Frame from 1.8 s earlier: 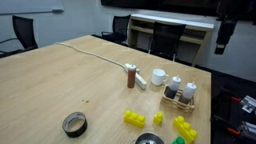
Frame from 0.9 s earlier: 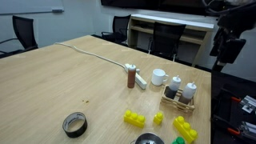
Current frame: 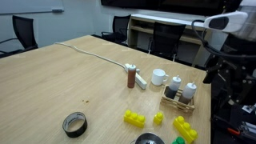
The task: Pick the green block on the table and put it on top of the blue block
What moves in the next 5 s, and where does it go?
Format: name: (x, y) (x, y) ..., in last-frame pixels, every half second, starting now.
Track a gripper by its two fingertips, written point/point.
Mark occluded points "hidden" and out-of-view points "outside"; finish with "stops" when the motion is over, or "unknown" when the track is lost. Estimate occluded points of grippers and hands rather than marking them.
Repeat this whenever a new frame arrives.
black robot gripper: (206, 82)/(214, 112) (205, 87)/(216, 118) (204, 115)/(217, 137) (203, 130)/(216, 142) (196, 137)/(208, 142) (186, 142)/(197, 142) (183, 142)/(195, 142) (180, 138)/(191, 142) (177, 136)/(188, 142) (173, 133)/(185, 142) (174, 136)/(183, 142)

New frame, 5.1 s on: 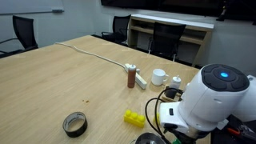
green block: (178, 142) (177, 142) (173, 141) (173, 137) (168, 142) (156, 139) (143, 135) (136, 132) (136, 134) (134, 138) hidden
black robot gripper: (174, 136)/(182, 142) (175, 140)/(180, 142) (172, 138)/(177, 142) (172, 133)/(177, 141) (168, 141)/(173, 142) (156, 136)/(160, 141) (144, 131)/(147, 137) (137, 128)/(139, 135) (137, 129)/(140, 136) (129, 136)/(131, 142) (116, 141)/(118, 142)

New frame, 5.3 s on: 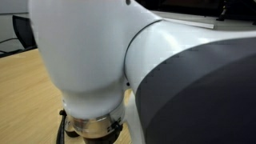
black robot gripper: (107, 142)/(109, 142) (97, 142)/(97, 142) (94, 142)/(94, 142) (93, 142)/(94, 142) (94, 142)/(95, 142) (96, 142)/(96, 142) (97, 142)/(98, 142) (98, 142)/(99, 142) (100, 142)/(101, 142) (102, 142)/(101, 142) (102, 139)/(99, 142)

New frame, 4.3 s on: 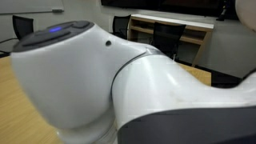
black robot gripper: (101, 142)/(102, 142) (102, 140)/(100, 142) (103, 136)/(98, 142) (108, 130)/(92, 142) (110, 126)/(90, 142) (114, 123)/(92, 141) (128, 124)/(107, 142) (142, 125)/(122, 142) stops

